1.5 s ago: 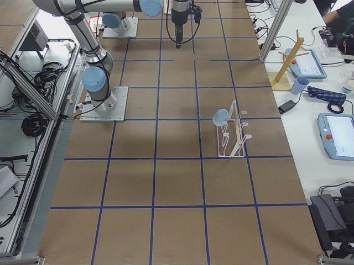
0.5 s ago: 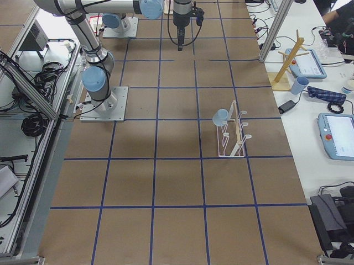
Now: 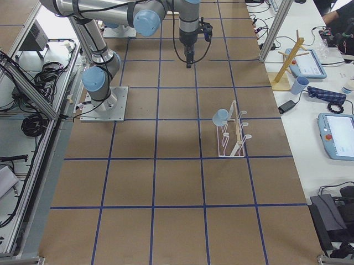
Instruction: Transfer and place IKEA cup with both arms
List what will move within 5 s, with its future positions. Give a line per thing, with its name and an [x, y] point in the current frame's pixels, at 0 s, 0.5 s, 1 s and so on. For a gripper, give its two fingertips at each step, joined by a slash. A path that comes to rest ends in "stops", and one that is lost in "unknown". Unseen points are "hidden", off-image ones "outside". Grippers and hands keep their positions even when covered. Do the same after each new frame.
robot's right gripper: [187, 56]/[189, 68] [200, 81]/[206, 94] [207, 96]/[214, 110] [212, 105]/[219, 119] [213, 107]/[219, 121] [215, 108]/[222, 121] [217, 107]/[224, 121] [220, 110]/[226, 123] stops

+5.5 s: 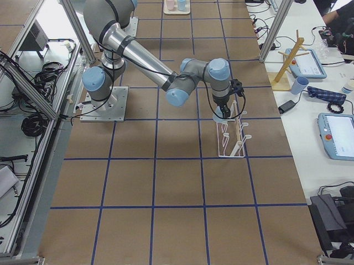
light blue cup: [220, 114] [213, 99] [207, 84] [200, 70] hidden [190, 7] hidden hidden hidden hidden hidden
robot's right gripper: [220, 107]/[225, 117] [216, 99]/[221, 109] [208, 87]/[214, 97] [201, 61]/[204, 73] [199, 31]/[198, 45] [196, 8]/[193, 21] outside/[192, 8] outside/[189, 5] outside/[188, 3] outside outside

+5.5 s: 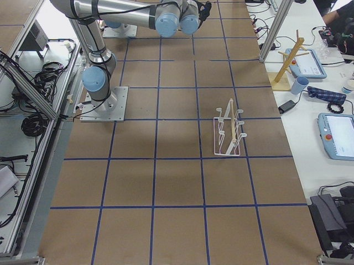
robot's right gripper: outside outside outside outside outside outside/[188, 7] [187, 14]/[181, 32] [185, 34]/[181, 49] [186, 46]/[185, 58] [184, 45]/[184, 57] [177, 40]/[177, 51]

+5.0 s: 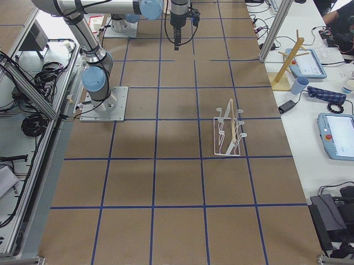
robot's left gripper: outside outside outside outside outside outside outside outside outside stops
robot's right gripper: [176, 39]/[177, 51] [172, 37]/[173, 48] [172, 37]/[173, 49] [172, 37]/[172, 49] [171, 36]/[171, 48] stops

